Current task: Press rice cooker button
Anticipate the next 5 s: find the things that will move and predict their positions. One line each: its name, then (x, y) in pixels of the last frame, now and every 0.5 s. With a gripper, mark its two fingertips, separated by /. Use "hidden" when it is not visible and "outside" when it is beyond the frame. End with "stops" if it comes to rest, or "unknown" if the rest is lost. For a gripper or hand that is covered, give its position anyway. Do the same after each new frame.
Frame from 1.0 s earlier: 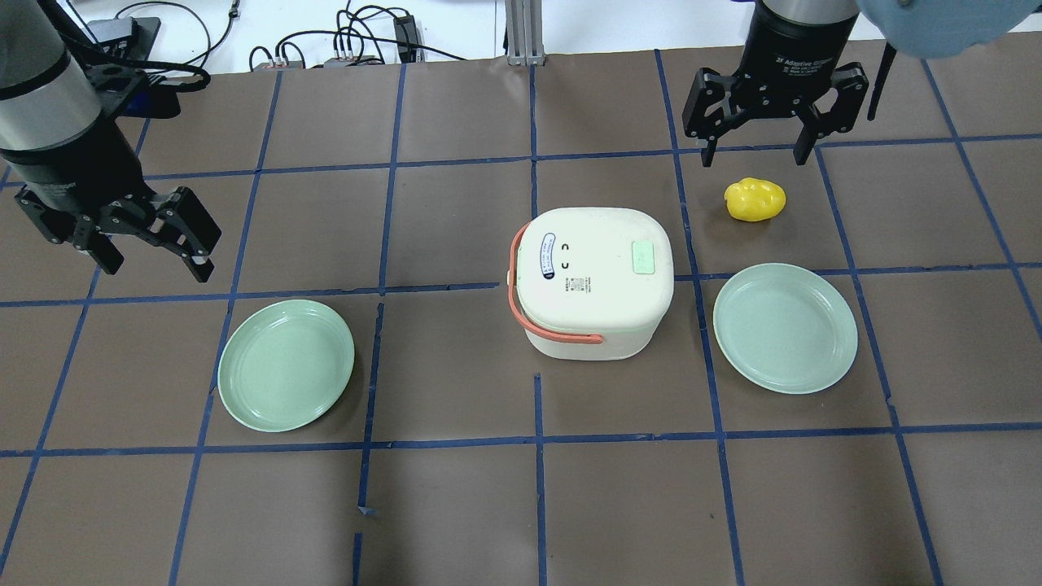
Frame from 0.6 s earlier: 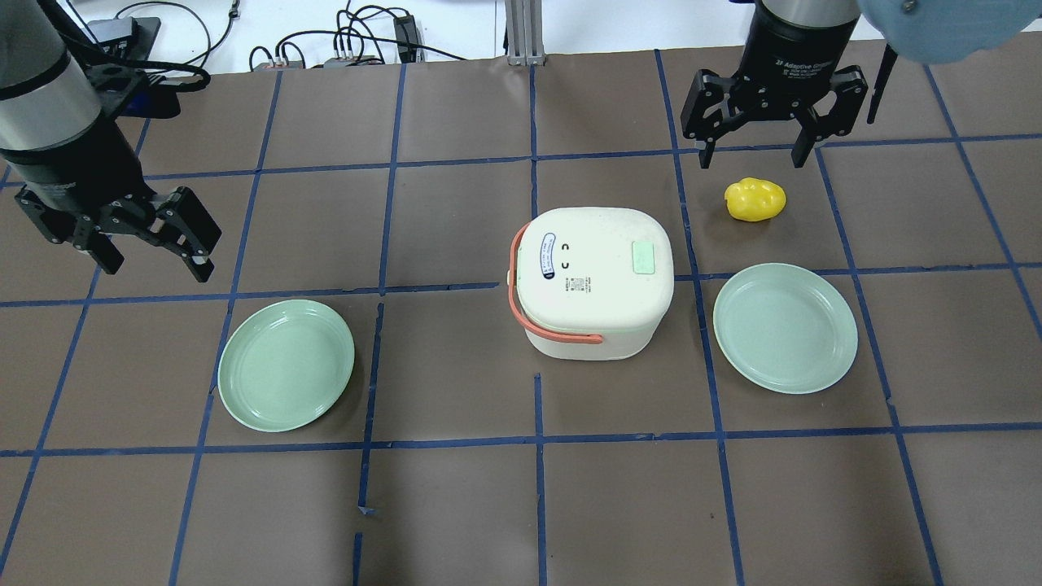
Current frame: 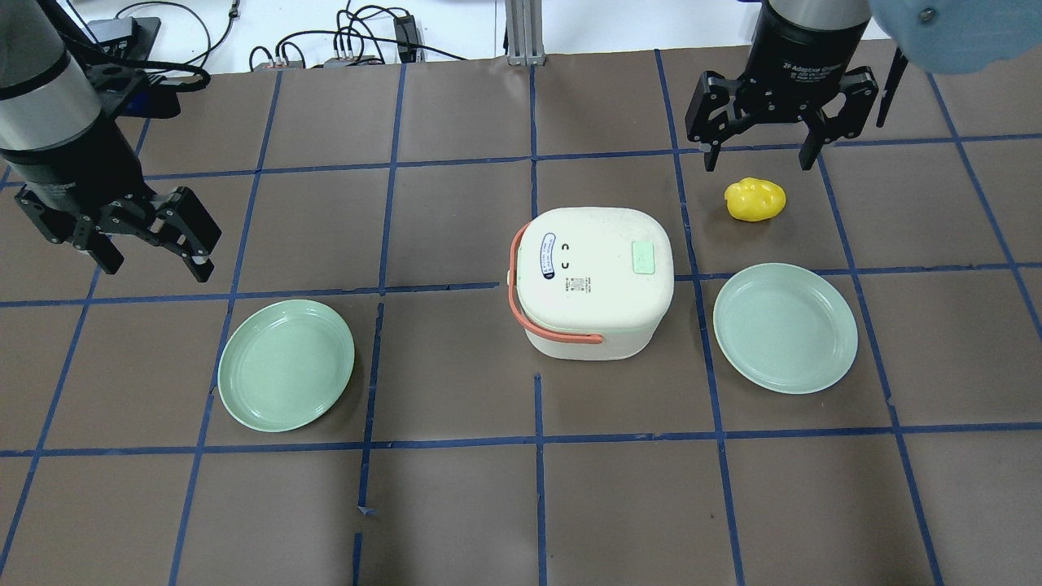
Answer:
robot's right gripper: (711, 165)/(799, 165) (699, 168)/(787, 169) (669, 146)/(754, 150) (620, 173)/(665, 177) (642, 229)/(643, 229) (643, 245)/(643, 245) (643, 254)/(643, 254) (643, 251)/(644, 251) (667, 166)/(697, 167) (725, 119)/(816, 118) (736, 130)/(826, 131)

